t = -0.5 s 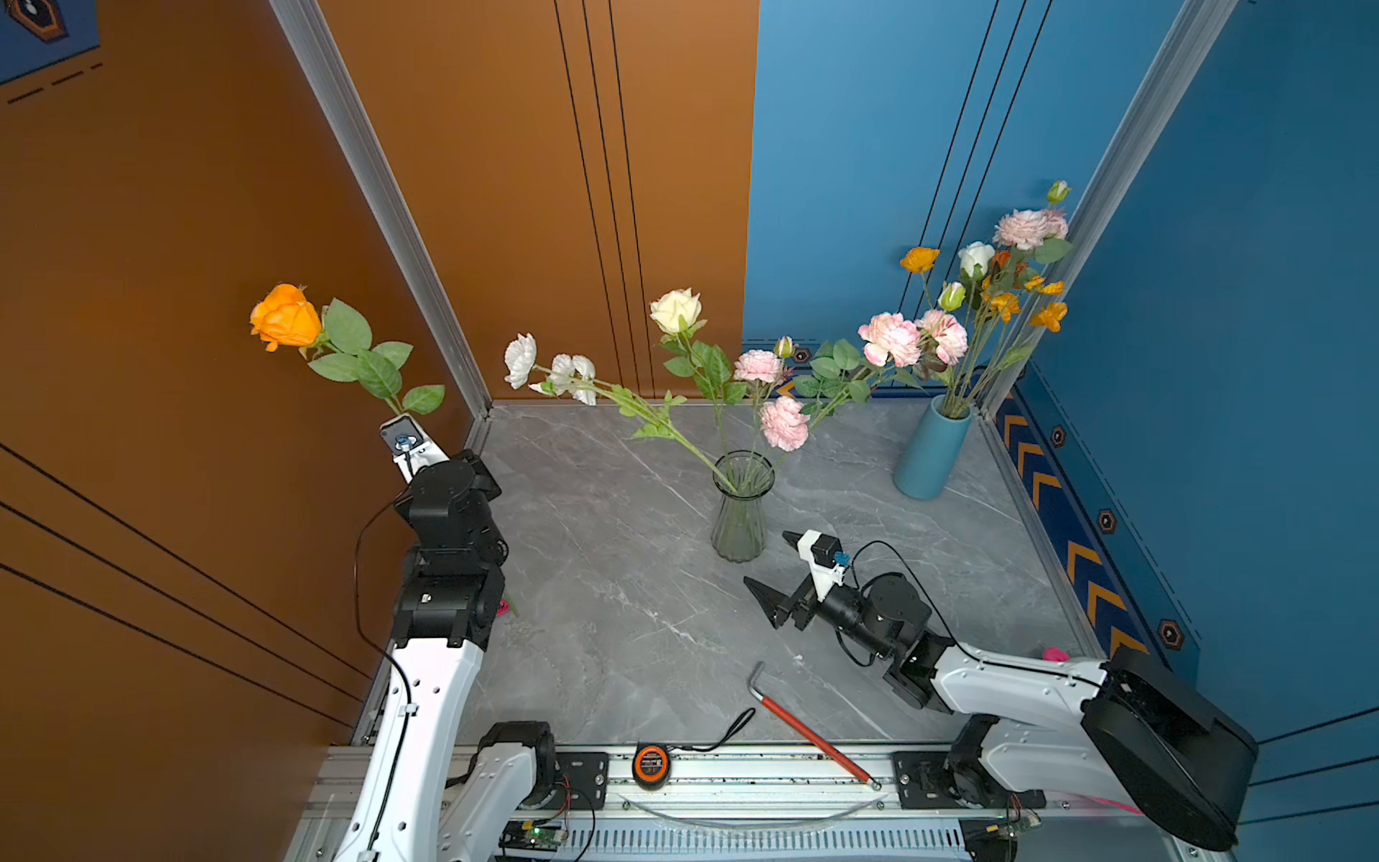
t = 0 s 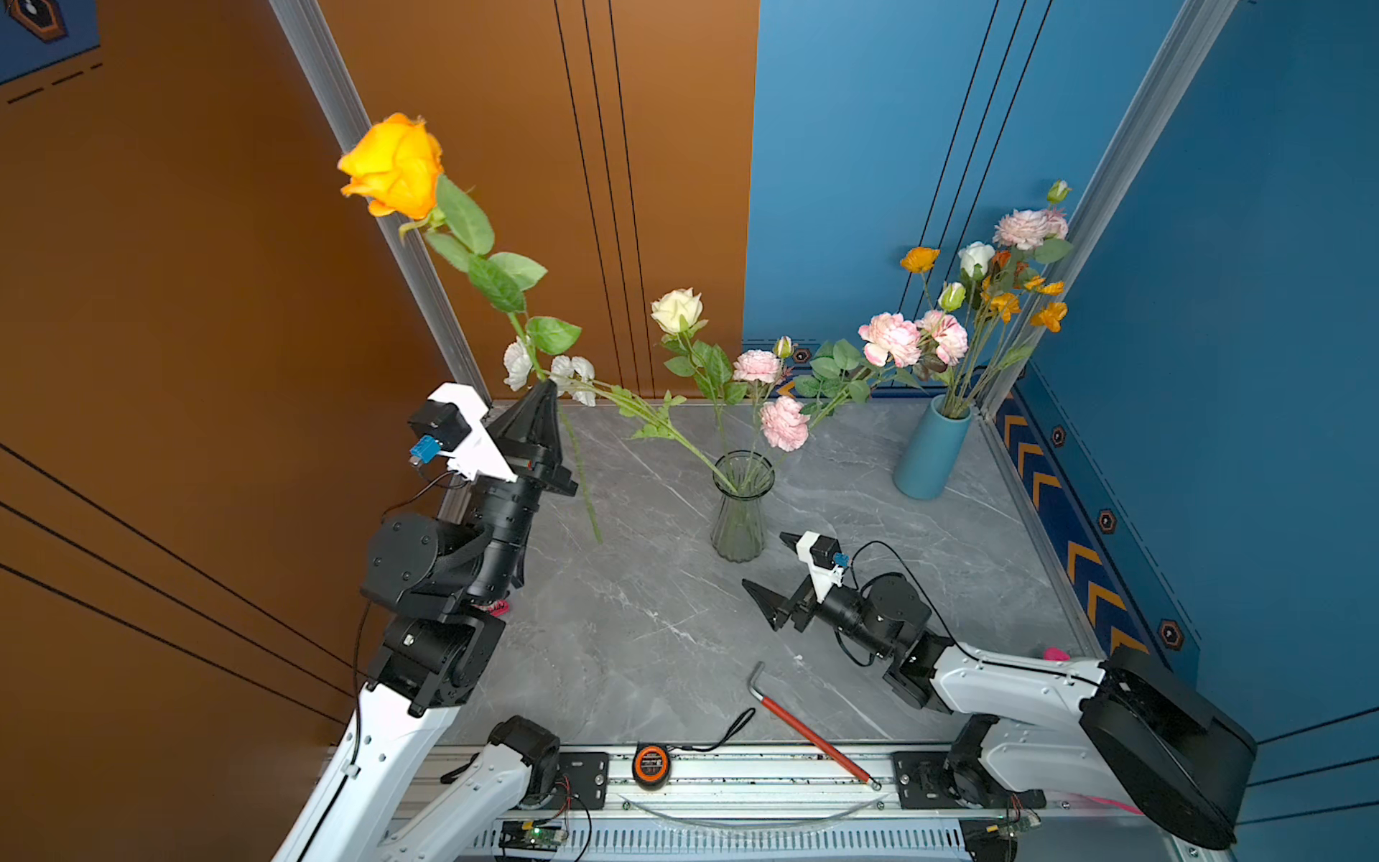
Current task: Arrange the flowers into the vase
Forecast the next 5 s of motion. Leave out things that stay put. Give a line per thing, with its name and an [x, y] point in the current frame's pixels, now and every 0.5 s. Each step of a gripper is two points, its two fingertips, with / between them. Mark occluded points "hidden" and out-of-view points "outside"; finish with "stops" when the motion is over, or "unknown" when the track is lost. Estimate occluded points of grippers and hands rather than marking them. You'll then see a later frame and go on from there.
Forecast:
orange-yellow rose: [478, 284] [592, 294] [706, 304] [753, 338] [754, 373] [752, 391] [749, 402] [770, 422] [817, 439] [835, 438] [838, 433]
robot's left gripper: [556, 381]/[558, 382] [760, 358]/[762, 360] [764, 367]/[766, 369] [757, 415]/[759, 417] [761, 435]/[763, 436] [756, 454]/[758, 455] [746, 462]/[749, 464] [733, 471]/[754, 485] [717, 492]/[764, 527] [716, 493]/[762, 521] [724, 467]/[768, 487]

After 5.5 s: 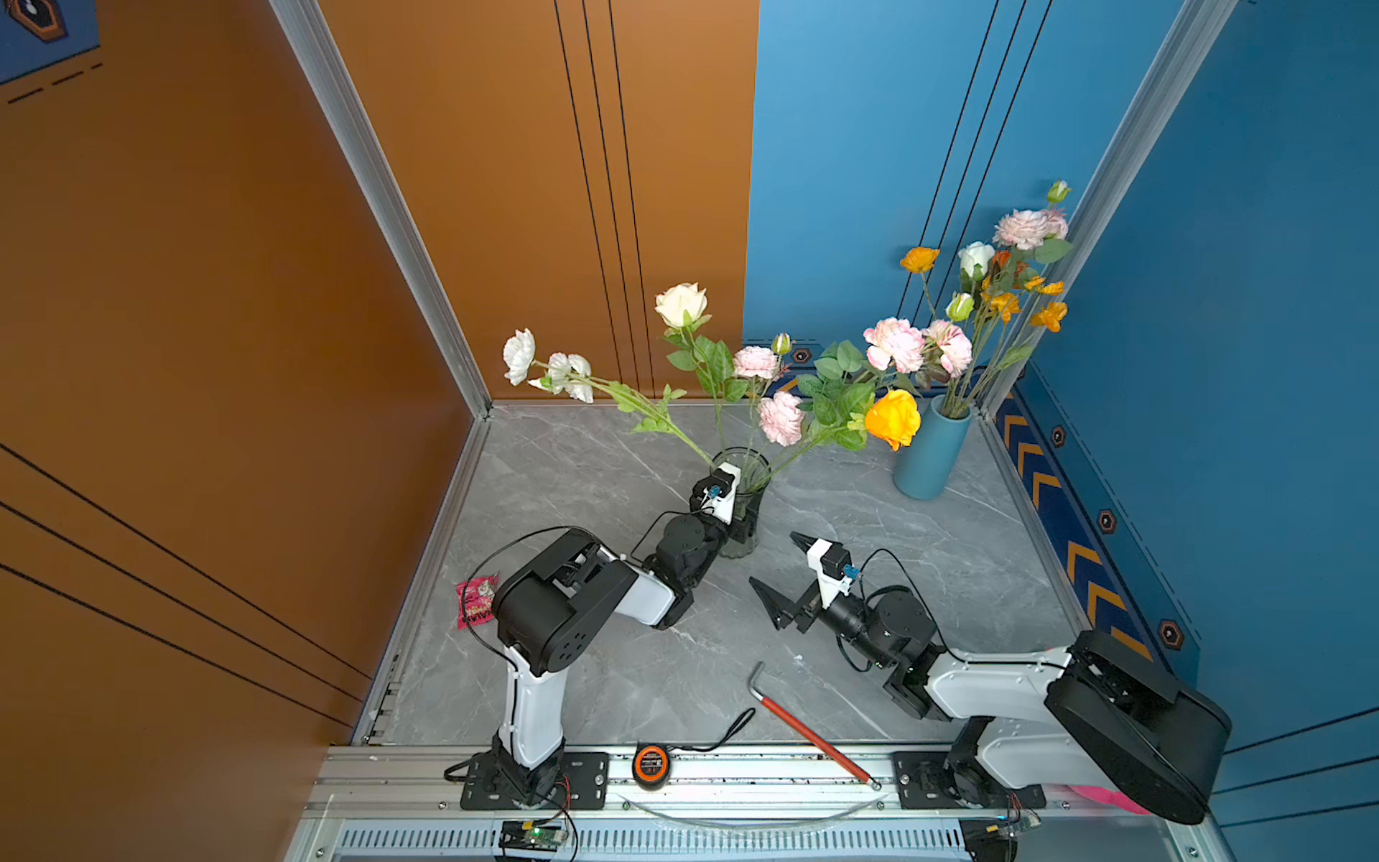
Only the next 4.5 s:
orange-yellow rose: [840, 429] [844, 404] [835, 379] [824, 355] [814, 337] stops
clear glass vase: [737, 502] [746, 479] [743, 459] [737, 440] [732, 425] stops
white blossom stem: [608, 394] [622, 357] [627, 338] [629, 324] stops
cream rose: [702, 371] [717, 342] [714, 324] [708, 308] [701, 296] stops
short pink flower stem: [767, 407] [781, 382] [776, 362] [765, 343] [755, 328] stops
long leafy pink flower stem: [866, 379] [879, 361] [869, 337] [853, 311] [839, 291] stops
robot's left gripper: [731, 468]/[764, 484] [744, 452]/[775, 470] [728, 383]/[759, 397] [733, 386]/[762, 398] [727, 385]/[756, 397] [716, 380]/[758, 397] [705, 404]/[748, 421] [644, 460]/[692, 476] [497, 515]/[563, 501] [533, 543]/[586, 542]
robot's right gripper: [752, 578]/[791, 536] [752, 579]/[791, 536] [760, 568]/[801, 529] [761, 568]/[802, 531] [761, 567]/[802, 531] [761, 568]/[802, 531] [760, 570]/[801, 534] [779, 553]/[825, 521] [912, 487]/[975, 491] [923, 547]/[980, 563]

